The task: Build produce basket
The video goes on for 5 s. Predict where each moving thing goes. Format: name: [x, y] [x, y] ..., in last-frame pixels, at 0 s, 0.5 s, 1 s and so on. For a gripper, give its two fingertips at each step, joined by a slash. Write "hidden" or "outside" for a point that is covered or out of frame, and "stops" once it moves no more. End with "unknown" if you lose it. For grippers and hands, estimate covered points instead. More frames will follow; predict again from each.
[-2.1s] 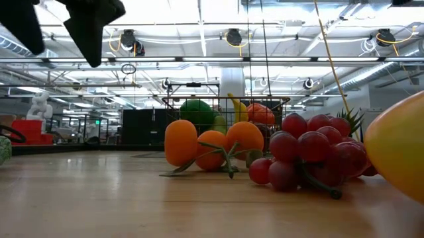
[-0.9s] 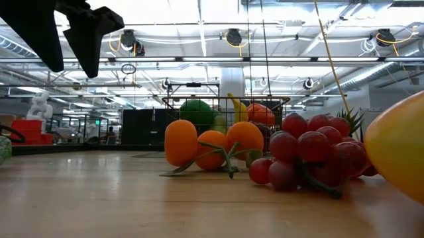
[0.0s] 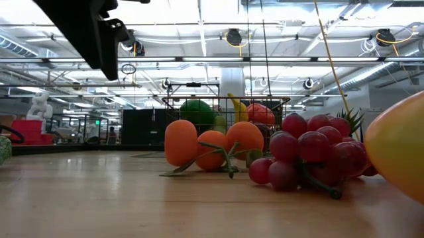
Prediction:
robot's left gripper: [113, 80]/[98, 69] [134, 77]/[126, 64] [146, 81]/[139, 71] [148, 81]/[144, 73] [150, 81]/[145, 74] [151, 81]/[145, 74] [151, 83]/[147, 76] [150, 83]/[148, 74] [148, 79]/[147, 69] [172, 58]/[186, 30] [216, 11]/outside

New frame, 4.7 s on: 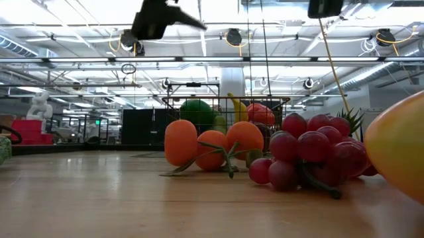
robot's left gripper: [205, 28]/outside [217, 15]/outside [218, 24]/outside [219, 31]/[236, 3] [232, 14]/outside outside outside outside outside outside outside

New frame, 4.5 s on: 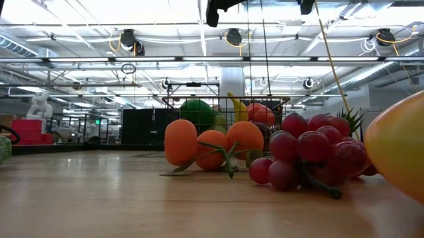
green lime: hidden hidden [240, 1] [239, 23] [247, 57] [257, 78] [262, 94] [267, 109] [269, 116] stops
robot's left gripper: outside outside outside [230, 28]/[236, 14] [243, 65]/[248, 54] [247, 85]/[255, 72] [235, 53]/[243, 35] [227, 37]/[236, 13] outside outside outside
robot's right gripper: outside outside outside outside outside/[307, 1] outside/[305, 1] outside outside outside/[386, 27] outside outside

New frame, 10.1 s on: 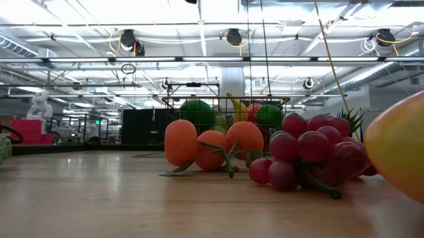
small yellow mango: hidden hidden hidden hidden hidden hidden hidden hidden hidden [234, 20] [223, 63]
robot's left gripper: outside outside outside outside outside outside outside outside outside [233, 26]/[242, 12] [234, 62]/[239, 58]

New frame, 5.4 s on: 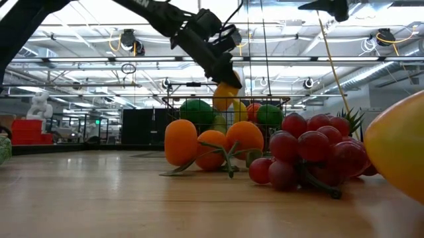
small yellow mango: [227, 91] [237, 118] stops
robot's left gripper: [237, 86]/[242, 86] [232, 86]/[238, 88] [217, 52]/[227, 41] [224, 16]/outside [219, 1]/outside [251, 110]/[311, 64] [211, 143]/[254, 125] [207, 150]/[247, 136] [195, 160]/[236, 148] [198, 171]/[222, 166] [214, 166]/[216, 166]
robot's right gripper: outside/[299, 6] outside/[287, 4] outside outside outside outside outside outside outside outside outside

